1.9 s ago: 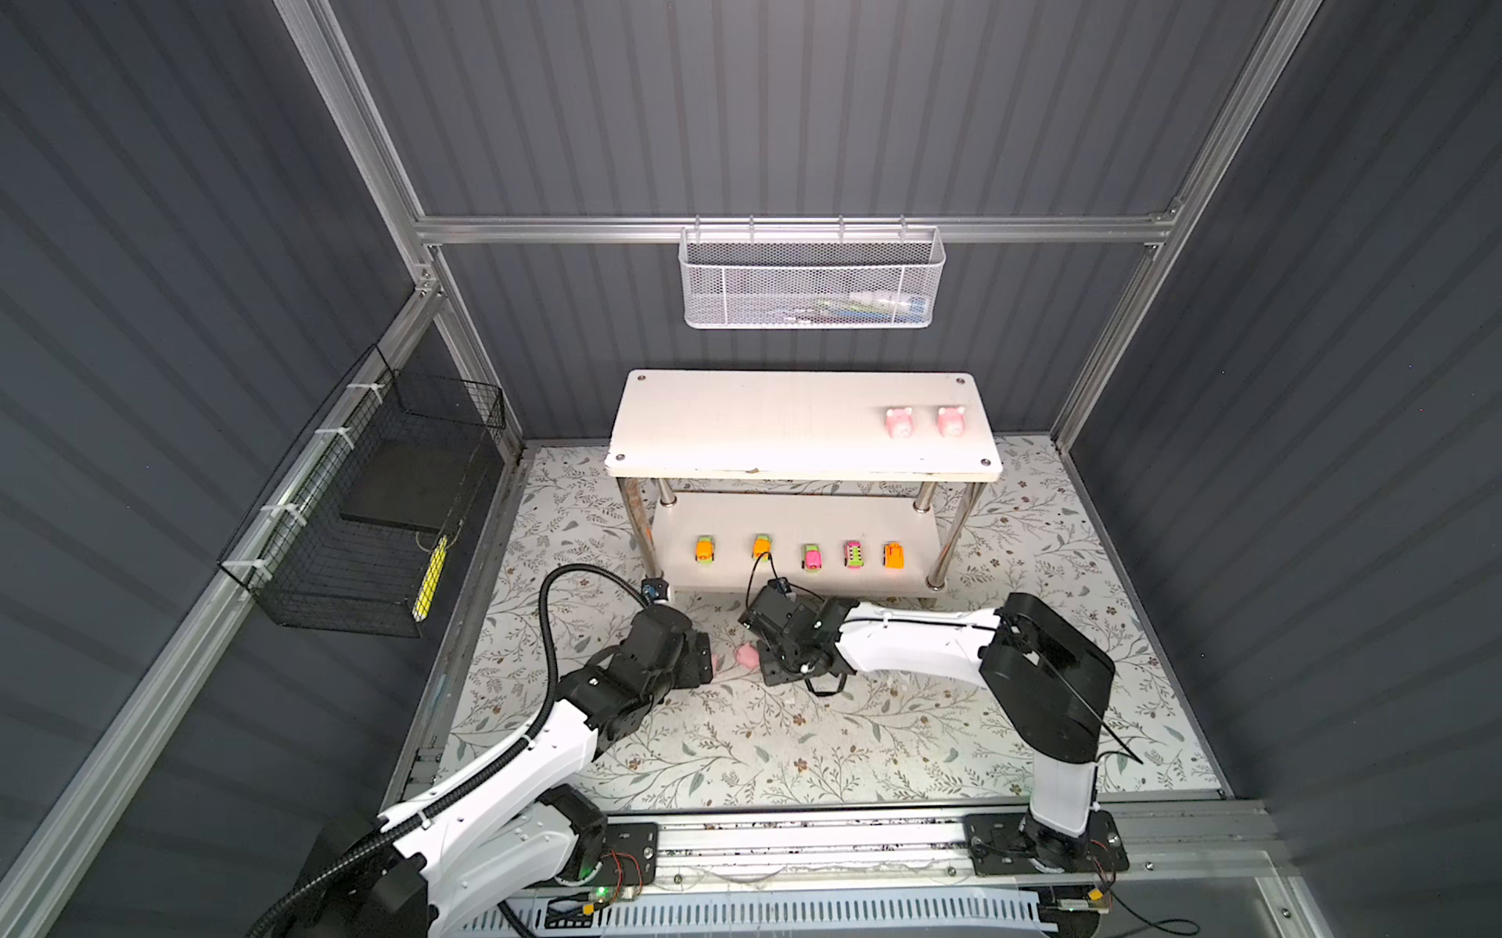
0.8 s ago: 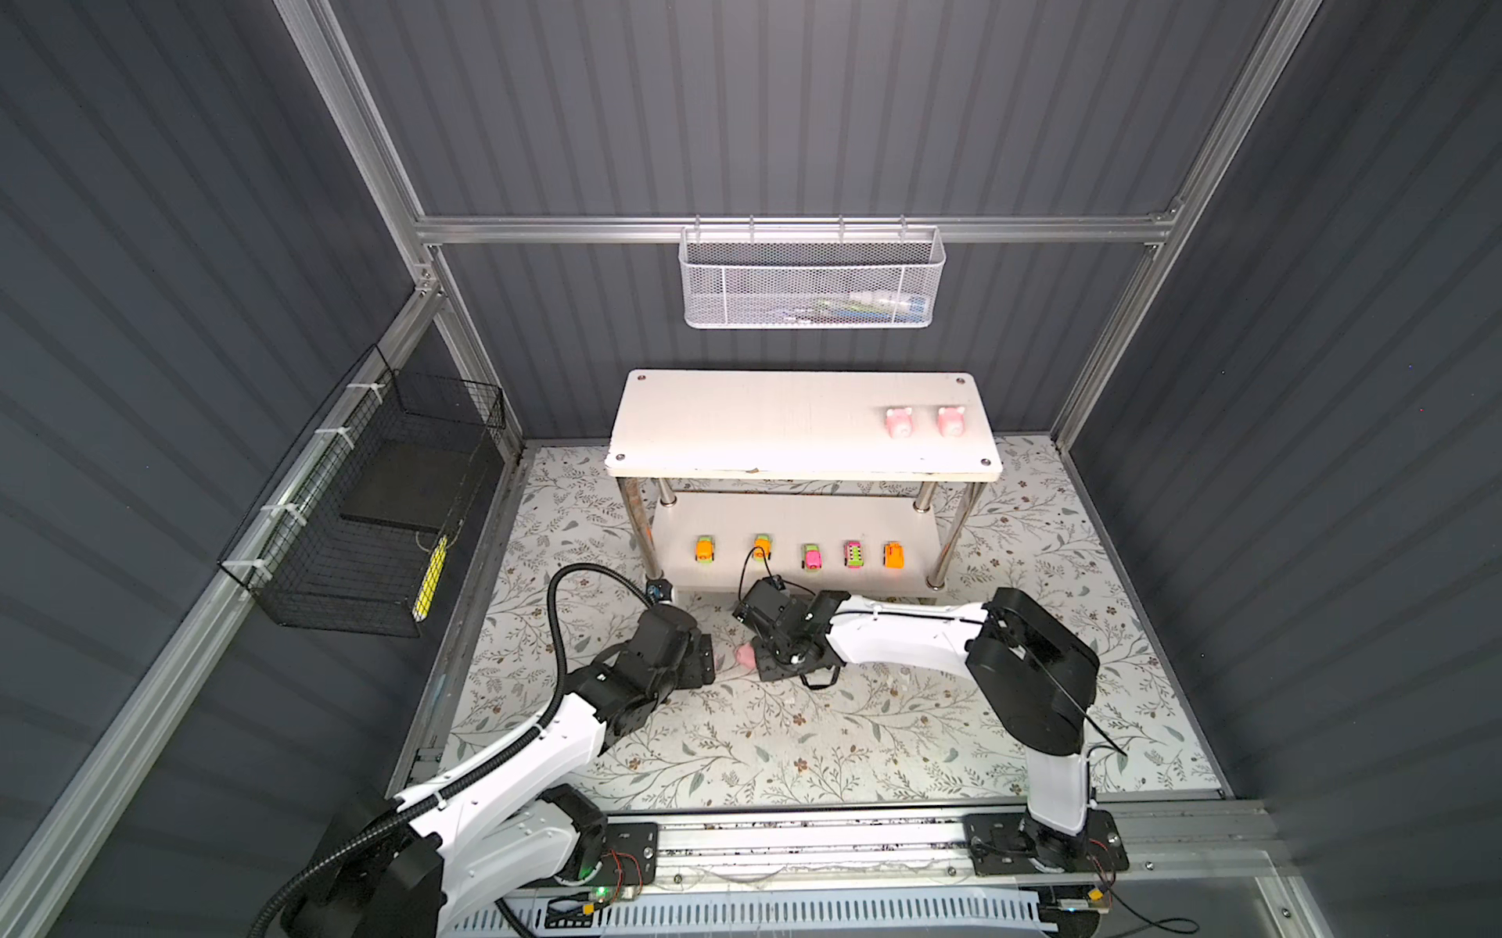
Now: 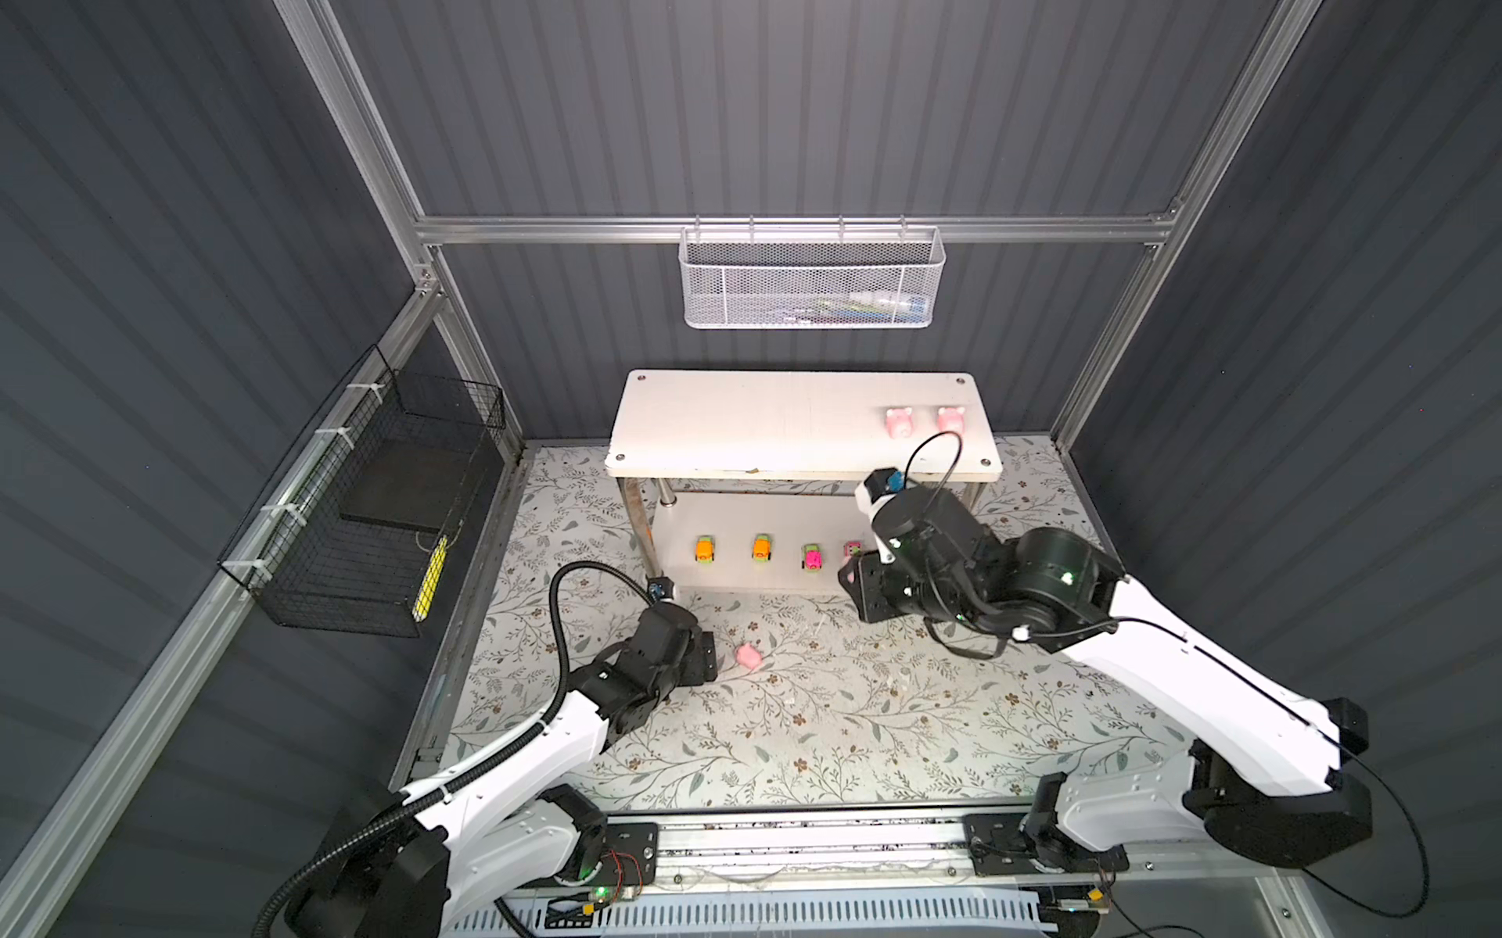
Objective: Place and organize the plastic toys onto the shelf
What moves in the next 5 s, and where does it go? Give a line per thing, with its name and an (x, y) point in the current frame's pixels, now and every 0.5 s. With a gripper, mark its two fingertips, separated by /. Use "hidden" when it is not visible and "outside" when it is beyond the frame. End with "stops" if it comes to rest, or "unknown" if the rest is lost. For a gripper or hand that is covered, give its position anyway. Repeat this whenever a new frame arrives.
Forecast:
robot's left gripper: (662, 645)/(711, 642) (659, 639)/(717, 636) (661, 638)/(719, 634) (663, 639)/(721, 635) (662, 639)/(720, 635) (661, 642)/(718, 638) (662, 643)/(719, 639) (661, 643)/(719, 639) (665, 649)/(717, 647) (674, 668)/(715, 666) (685, 667)/(717, 666)
robot's right gripper: (839, 578)/(858, 574) (839, 467)/(859, 463) (836, 429)/(856, 426) (825, 425)/(846, 423) (823, 426)/(846, 424) (816, 424)/(847, 420) (818, 400)/(864, 395) (845, 425)/(891, 412) (866, 585)/(901, 559) (825, 648)/(855, 629) (817, 651)/(847, 634)

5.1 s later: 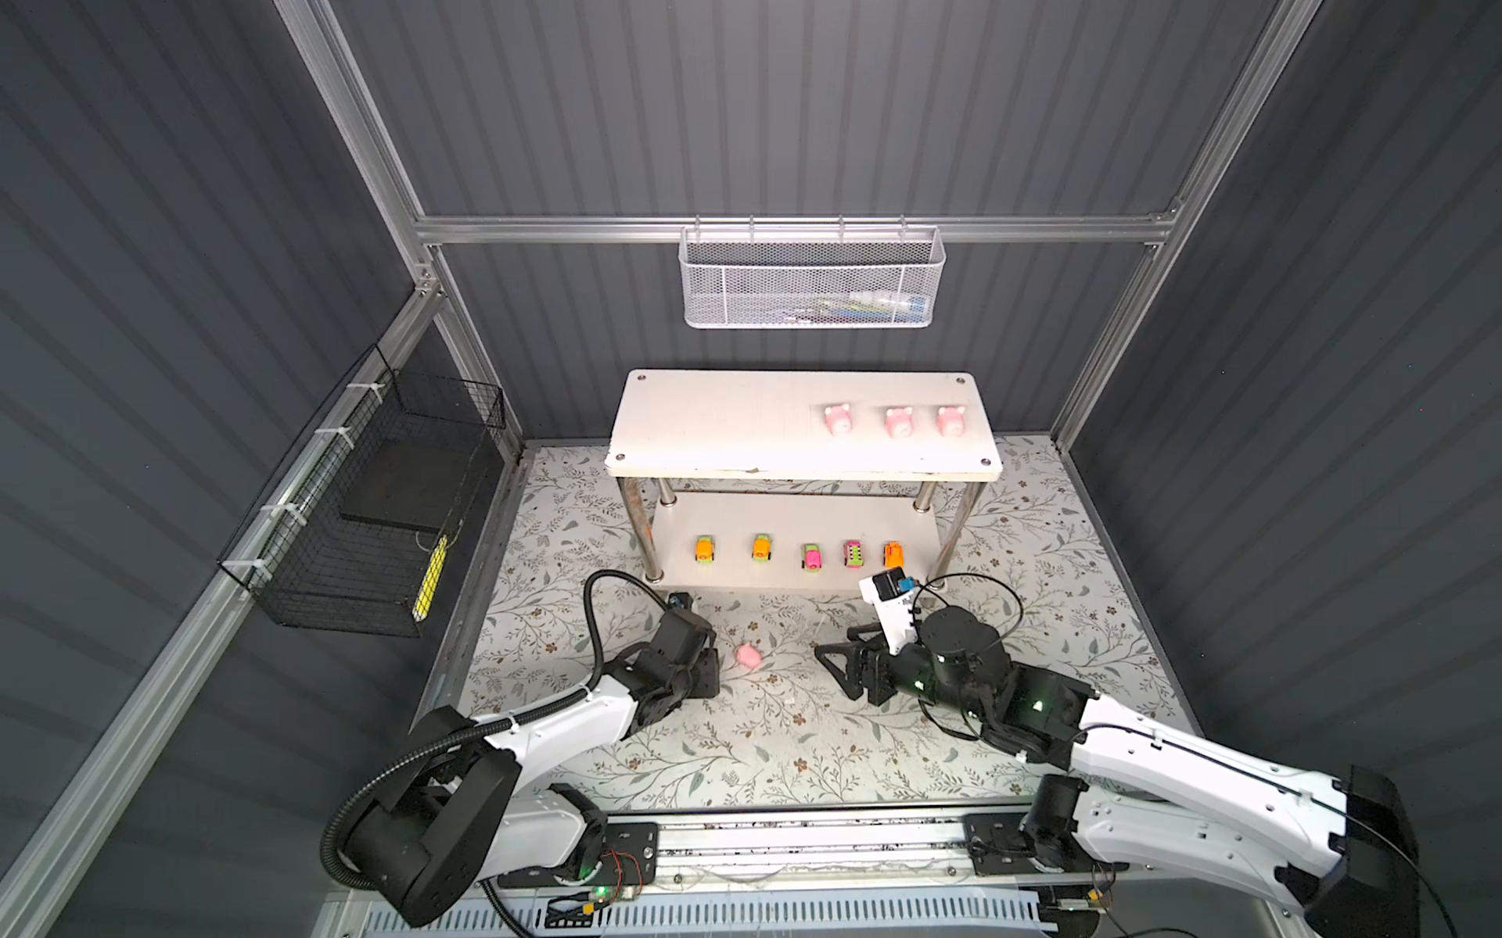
pink toy pig: hidden hidden hidden hidden (695, 523) hidden hidden hidden hidden hidden (781, 413)
robot's left gripper: (687, 666)/(717, 665) (697, 663)/(713, 663) (697, 656)/(711, 655) (695, 598)/(710, 597) (703, 495)/(719, 495) (753, 434)/(769, 435) (771, 426)/(786, 427) (773, 418)/(791, 420) (769, 416)/(794, 418) (759, 409)/(796, 411) (686, 448)/(728, 451)
robot's right gripper: (816, 652)/(846, 634) (813, 654)/(843, 637) (811, 657)/(841, 641) (804, 664)/(835, 648) (796, 676)/(827, 661) stops

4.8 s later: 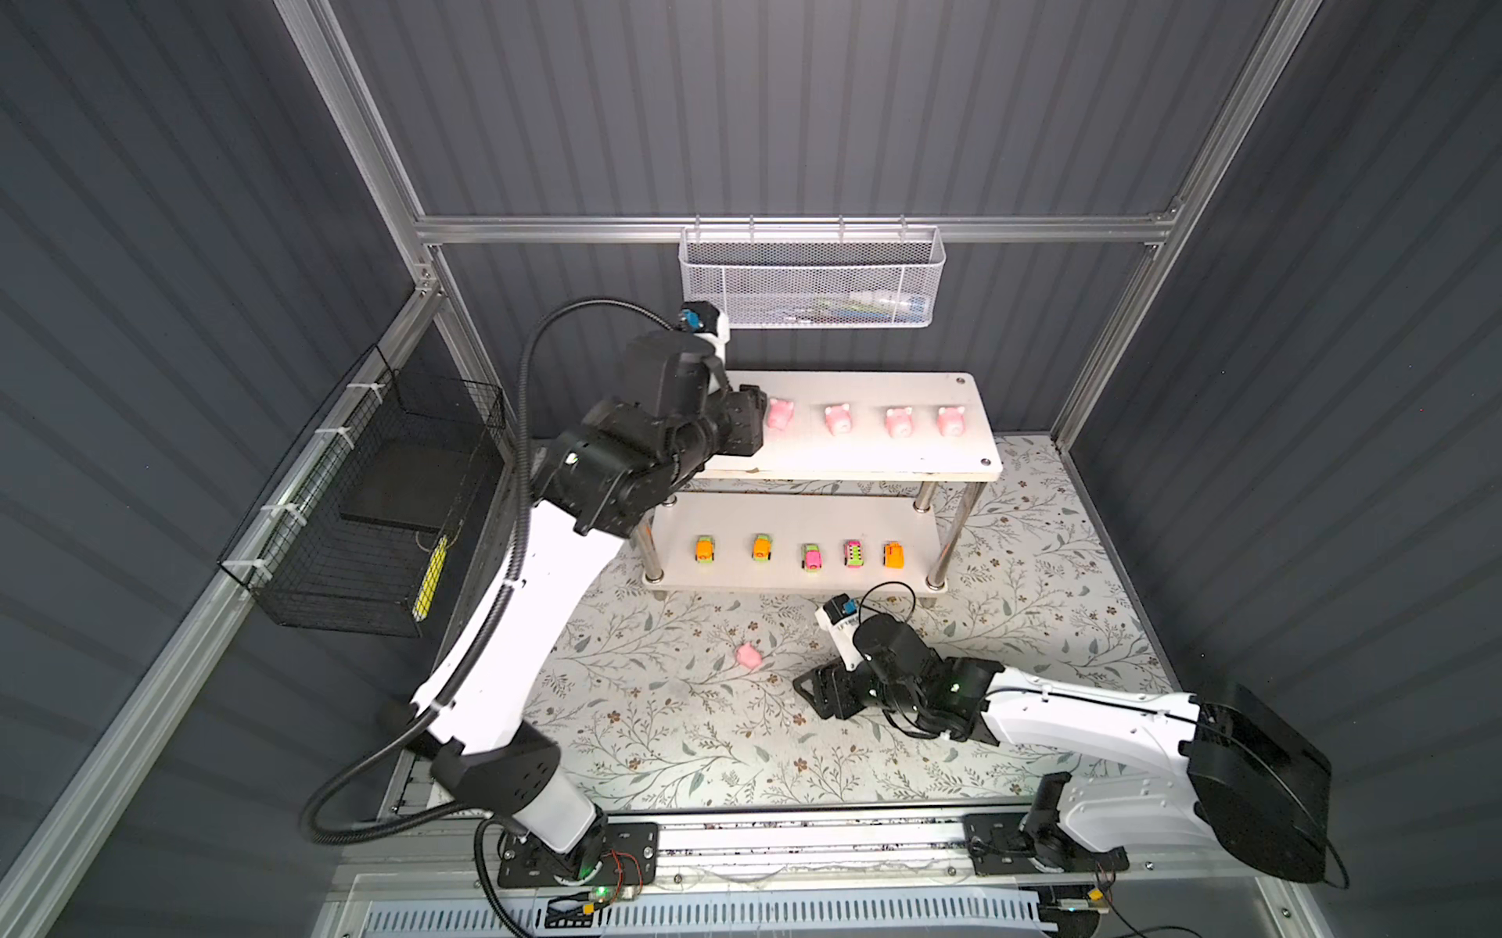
robot's left gripper: (725, 400)/(766, 401) (662, 523)/(701, 526) (689, 645)/(722, 639) (732, 671)/(764, 659) (742, 662)/(772, 647) (745, 664)/(772, 647) (745, 667)/(766, 652) (743, 668)/(756, 660) (742, 673)/(755, 668) (728, 692)/(755, 689) (724, 682)/(752, 680)
robot's right gripper: (794, 686)/(826, 670) (796, 684)/(828, 668) (815, 669)/(853, 658) (835, 667)/(874, 660) (848, 674)/(887, 669) (856, 676)/(894, 673) (861, 674)/(898, 672) (858, 674)/(895, 672) (857, 678)/(893, 675) stops

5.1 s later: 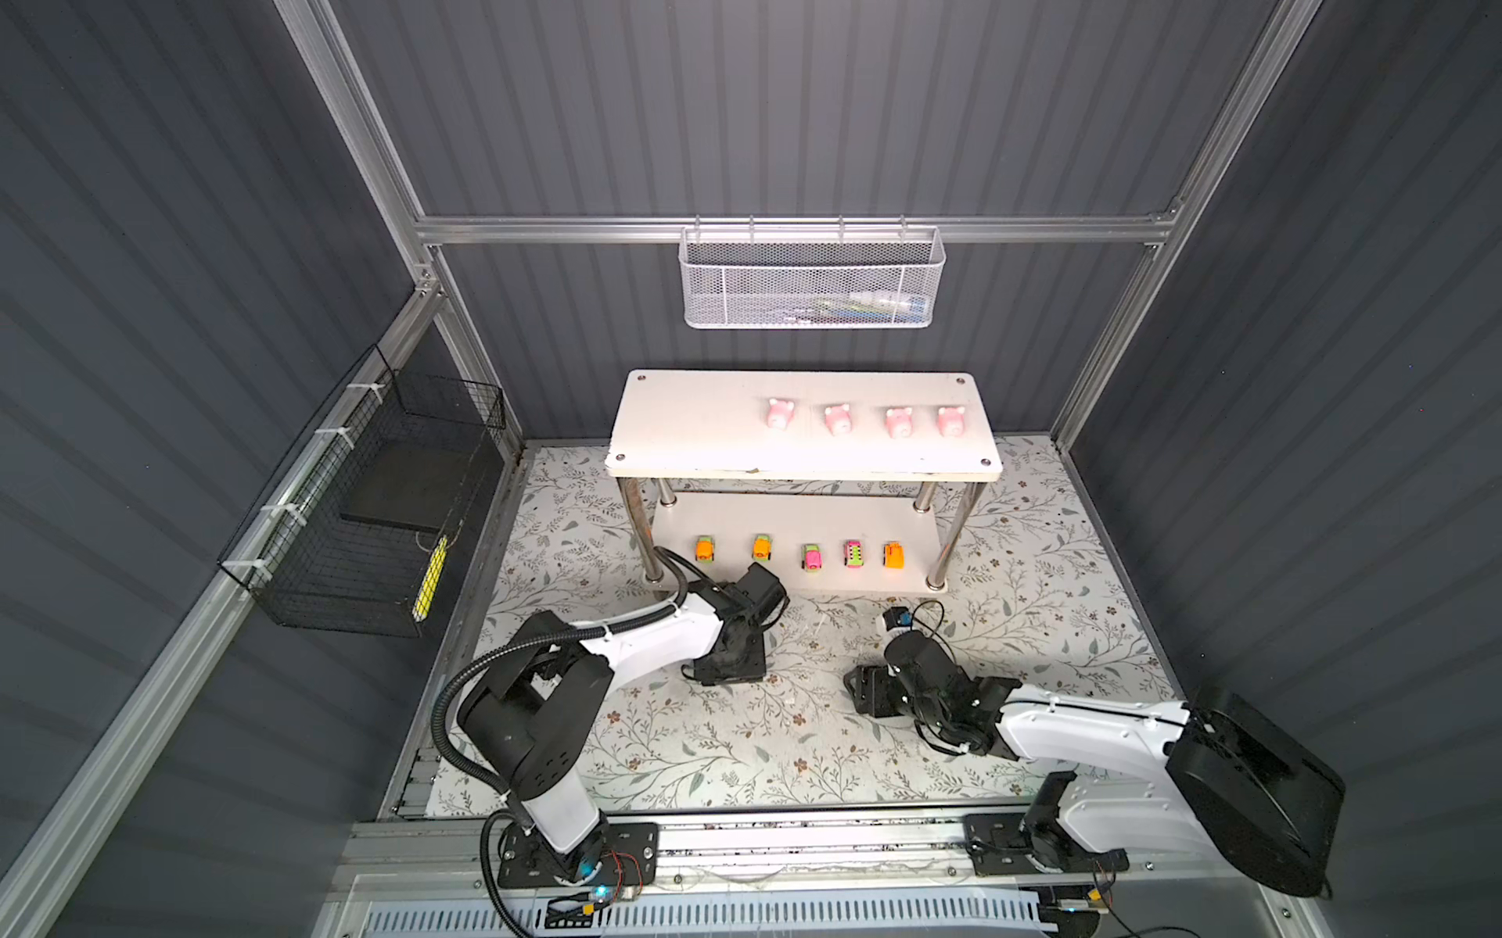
robot's left gripper: (724, 677)/(751, 675) (732, 672)/(751, 670) (727, 672)/(742, 671) (715, 611)/(732, 612) (723, 512)/(742, 516) (703, 444)/(722, 447) (682, 420)/(700, 421) (683, 417)/(702, 419) (682, 416)/(703, 418) (677, 413)/(708, 415) (679, 390)/(716, 391)

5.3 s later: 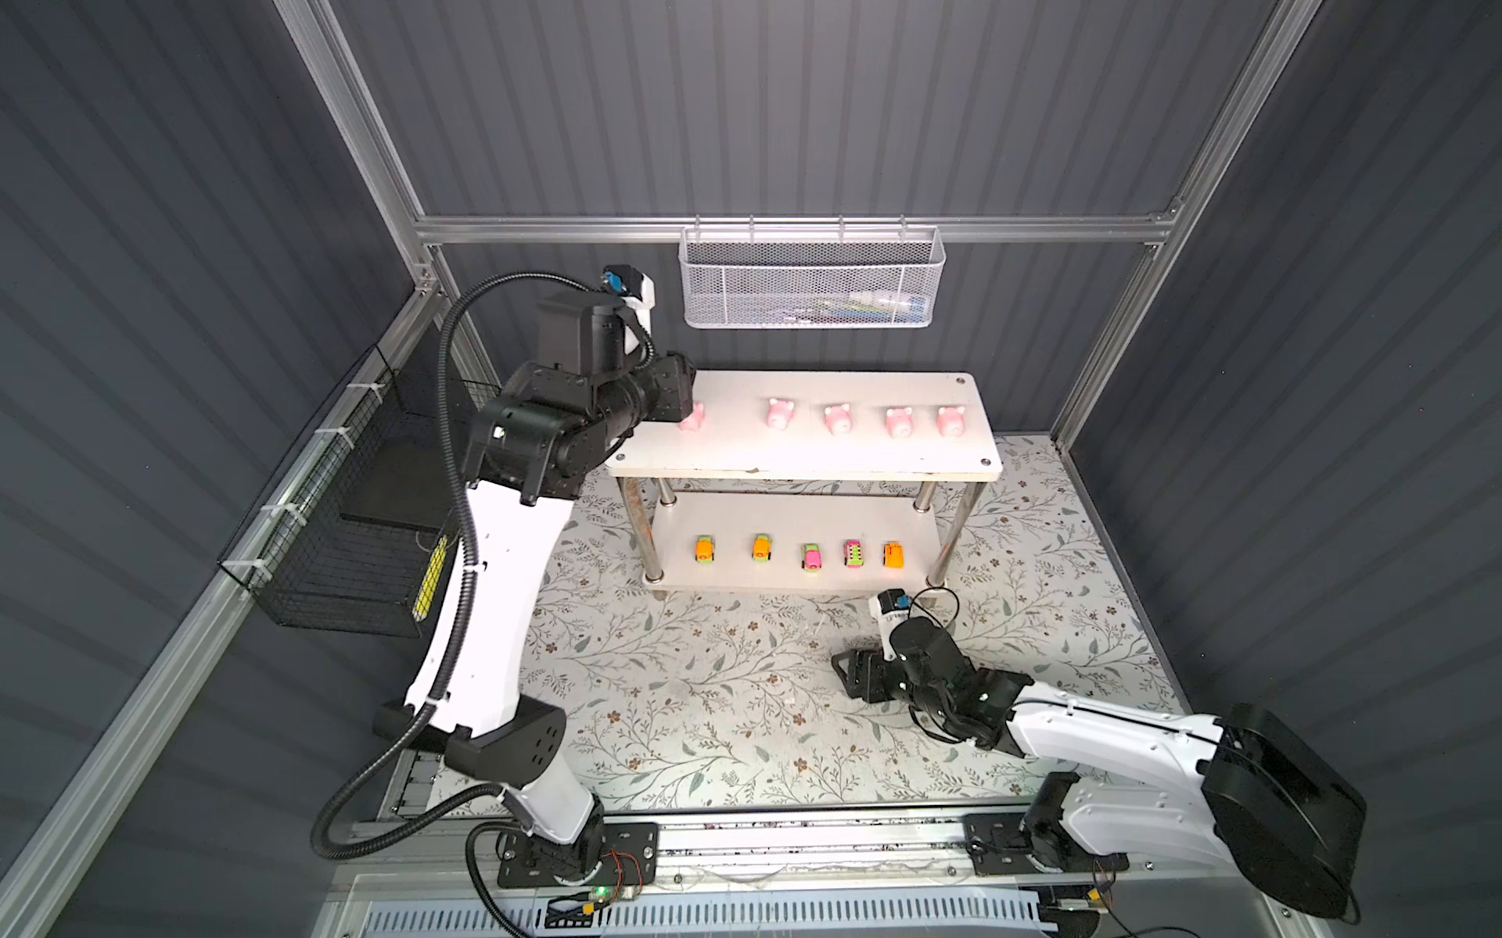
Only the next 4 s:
robot's left gripper: (650, 368)/(693, 368) (576, 504)/(627, 502) (557, 584)/(606, 572) (562, 598)/(609, 584) (557, 585)/(602, 571) (568, 587)/(616, 577) stops
robot's right gripper: (833, 661)/(867, 657) (911, 622)/(948, 625) (1007, 600)/(1052, 618) (1028, 590)/(1072, 612) (1020, 590)/(1064, 610) (1010, 579)/(1056, 596) (1012, 561)/(1060, 575) (995, 552)/(1055, 566) (988, 551)/(1048, 563)

